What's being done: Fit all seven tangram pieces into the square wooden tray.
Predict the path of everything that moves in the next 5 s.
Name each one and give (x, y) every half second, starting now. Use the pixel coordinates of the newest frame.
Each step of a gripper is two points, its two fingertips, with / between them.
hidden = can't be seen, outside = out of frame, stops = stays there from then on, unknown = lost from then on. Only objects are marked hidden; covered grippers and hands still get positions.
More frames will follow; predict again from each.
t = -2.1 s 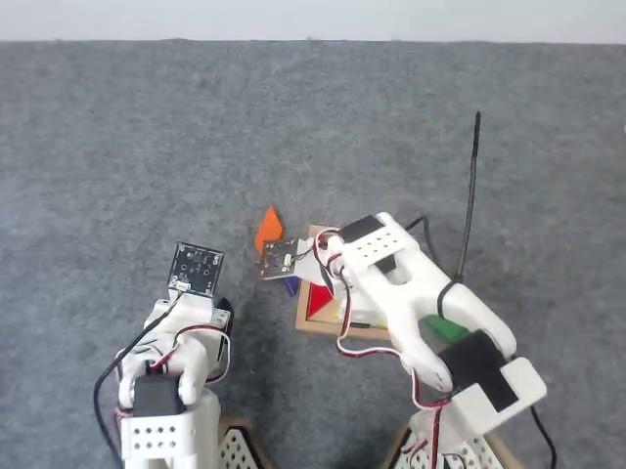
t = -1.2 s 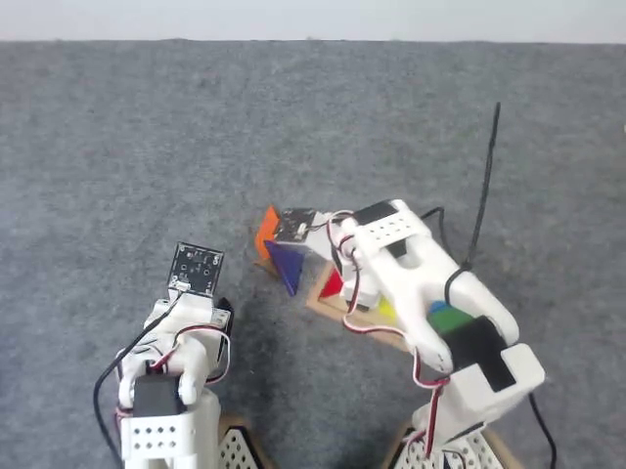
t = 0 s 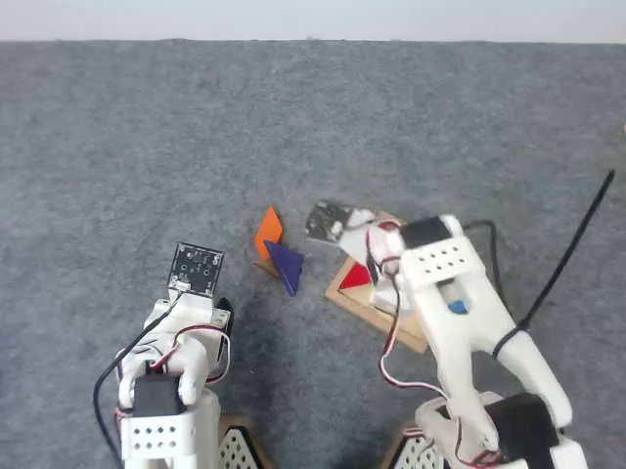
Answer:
square wooden tray: (402, 280) (402, 280) (402, 280) (402, 280) (415, 280) (415, 281) (412, 286) (409, 291) (414, 291) (420, 288) (425, 284)
large red triangle: (374, 265) (374, 265) (374, 265) (374, 265) (389, 261) (390, 262) (387, 266) (384, 271) (389, 270) (394, 267) (400, 263)
large yellow triangle: hidden hidden (422, 289) (424, 288) (441, 291) (442, 293) (440, 296) (439, 299) (436, 297) (438, 294) (441, 292)
green tangram piece: hidden (468, 330) (468, 330) (468, 327) (479, 342) stops
small blue triangle: (463, 306) (463, 306) hidden hidden hidden hidden hidden hidden (482, 319) stops
right gripper: (393, 281)/(399, 269) (401, 284)/(408, 273) (408, 280)/(416, 269) (409, 277)/(417, 265) (422, 272)/(431, 261) (423, 274)/(432, 263) (420, 278)/(428, 267) (417, 282)/(425, 270) (423, 278)/(430, 266) stops

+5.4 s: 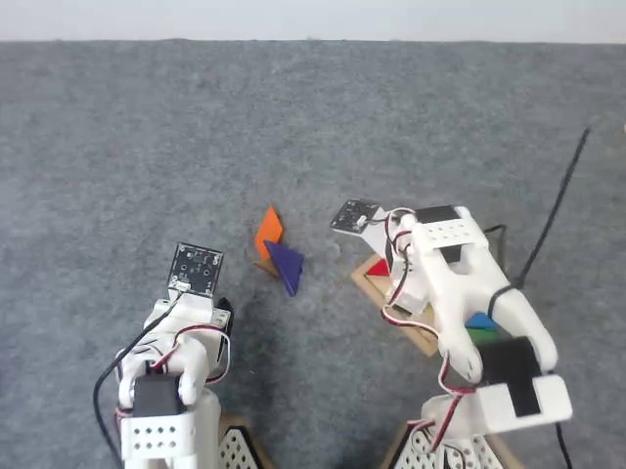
square wooden tray: (428, 281) (428, 281) (432, 277) (434, 275) (435, 275) (435, 275) (433, 278) (436, 279) (437, 282) (407, 291) (425, 277)
large red triangle: (404, 260) (404, 260) (407, 256) (409, 255) (410, 254) (410, 255) (408, 257) (412, 259) (412, 261) (381, 273) (403, 253)
large yellow triangle: (443, 290) (445, 290) hidden hidden hidden (448, 281) (449, 286) (456, 289) (458, 295) (430, 306) (447, 289)
green tangram piece: (480, 344) hidden (480, 344) (478, 345) (475, 347) (475, 347) (475, 347) (480, 348) (487, 349) stops
small blue triangle: (481, 321) (484, 318) (485, 318) (487, 316) (489, 313) (490, 312) (490, 312) (494, 317) (496, 325) (487, 329) (495, 325)
right gripper: (424, 284)/(429, 272) (427, 283)/(432, 271) (432, 283)/(435, 270) (440, 279)/(443, 266) (448, 275)/(451, 262) (450, 273)/(453, 260) (447, 275)/(452, 263) (448, 275)/(454, 263) (443, 276)/(451, 265) (412, 285)/(418, 274) (430, 270)/(439, 259)

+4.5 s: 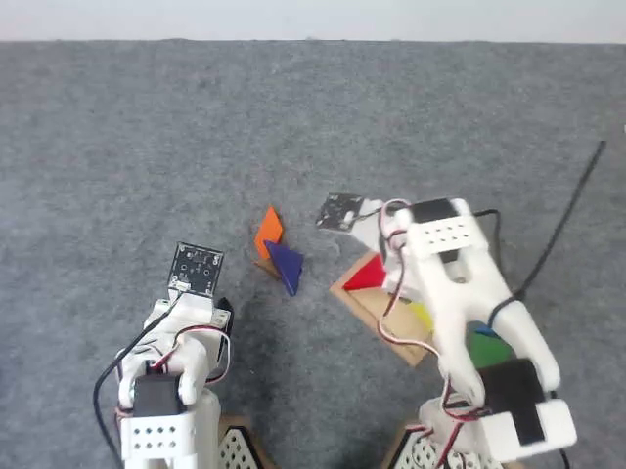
square wooden tray: (407, 291) (425, 277) (455, 273) (457, 273) (459, 273) (461, 271) (463, 268) (465, 269) (477, 276) (489, 283) (490, 283)
large red triangle: (381, 273) (403, 253) (435, 246) (438, 247) (441, 248) (444, 247) (446, 244) (447, 245) (457, 252) (468, 260) (469, 260)
large yellow triangle: (430, 306) (447, 289) (468, 278) (471, 281) (473, 285) (474, 288) (475, 290) (478, 288) (491, 285) (504, 282) (508, 275)
green tangram piece: (488, 350) (491, 351) (484, 350) (483, 350) (483, 350) (481, 350) (478, 352) (478, 353) (486, 361) (494, 368) (498, 367)
small blue triangle: (487, 329) (495, 325) (504, 320) (505, 320) (507, 320) (508, 319) (509, 318) hidden hidden (528, 337) (529, 337)
right gripper: (412, 285)/(418, 274) (430, 270)/(439, 259) (457, 255)/(467, 245) (457, 261)/(465, 251) (458, 268)/(464, 257) (460, 271)/(466, 259) (460, 271)/(466, 259) (457, 267)/(465, 256) (474, 269)/(482, 259) (490, 271)/(500, 261) (501, 246)/(512, 238)

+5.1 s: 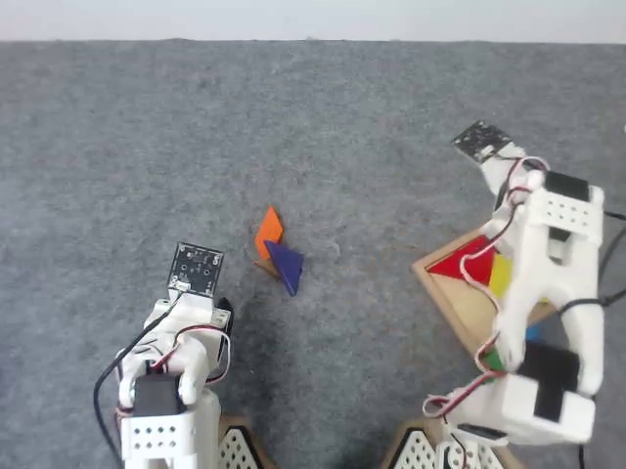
square wooden tray: (490, 283) (500, 290) (500, 290) (500, 290) (500, 290) (500, 290) (491, 287) (451, 282) (396, 275) (385, 271) (384, 270)
large red triangle: (469, 260) (486, 262) (486, 262) (486, 262) (486, 262) (486, 262) (472, 260) (422, 274) (368, 284) (357, 282) (357, 280)
large yellow triangle: (510, 274) (527, 275) (526, 274) (526, 274) (525, 273) (525, 271) (512, 263) (456, 253) (387, 248) (373, 245) (373, 243)
small blue triangle: (529, 337) hidden hidden (518, 350) (518, 350) (519, 352) (519, 348) (509, 347) hidden hidden (520, 327)
right gripper: (504, 240)/(515, 233) (526, 241)/(538, 235) (534, 256)/(547, 253) (543, 271)/(555, 271) (540, 294)/(553, 296) (527, 312)/(542, 317) (521, 311)/(536, 316) (504, 280)/(517, 282) (448, 254)/(461, 251) (437, 247)/(450, 244) (444, 246)/(457, 244)

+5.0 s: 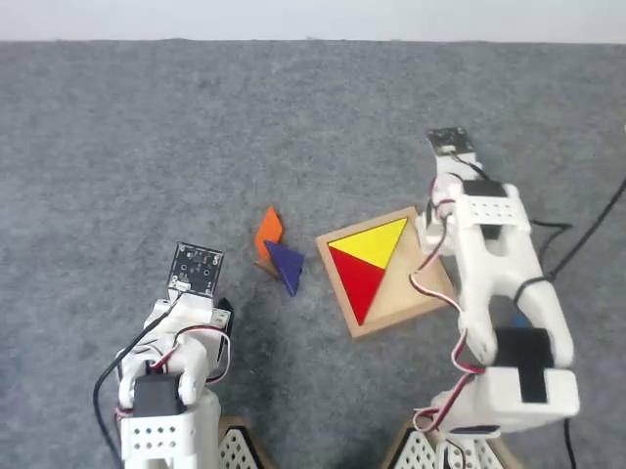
small blue triangle: (520, 327) (520, 350) hidden hidden hidden hidden hidden hidden hidden hidden hidden
purple triangle: (287, 265) (287, 265) (287, 265) (287, 265) (287, 265) (287, 265) (290, 265) (299, 266) stops
small brown triangle: (272, 264) (272, 264) (272, 264) (272, 264) (272, 264) (272, 264) (281, 274) (305, 299) (310, 304) stops
left gripper: (209, 305)/(223, 300) (209, 305)/(223, 300) (209, 305)/(223, 300) (224, 278)/(239, 278) (239, 250)/(255, 255) (252, 240)/(269, 248) (248, 241)/(265, 248) (258, 239)/(276, 246) (266, 236)/(286, 244) (261, 231)/(288, 240) (256, 227)/(297, 243)
right gripper: (444, 246)/(457, 244) (468, 254)/(480, 254) (477, 280)/(490, 280) (477, 281)/(490, 281) (477, 281)/(490, 281) (475, 286)/(488, 286) (470, 291)/(483, 291) stops

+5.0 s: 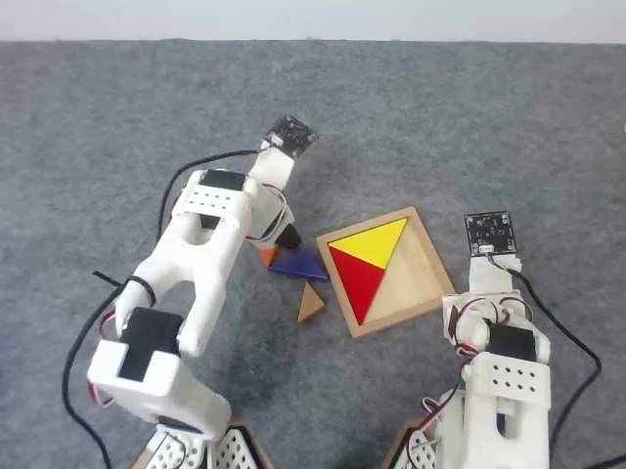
orange parallelogram: (270, 239) (270, 240) (269, 240) (271, 241) (271, 245) (252, 233) (251, 231) (253, 233) hidden (253, 226) (251, 223)
left gripper: (256, 227)/(297, 243) (258, 234)/(299, 252) (253, 233)/(291, 247) (264, 236)/(295, 247) (265, 240)/(293, 250) (242, 222)/(263, 231) (244, 221)/(267, 232) (251, 225)/(277, 235) (239, 234)/(263, 245) (242, 216)/(264, 226) (241, 210)/(261, 220)

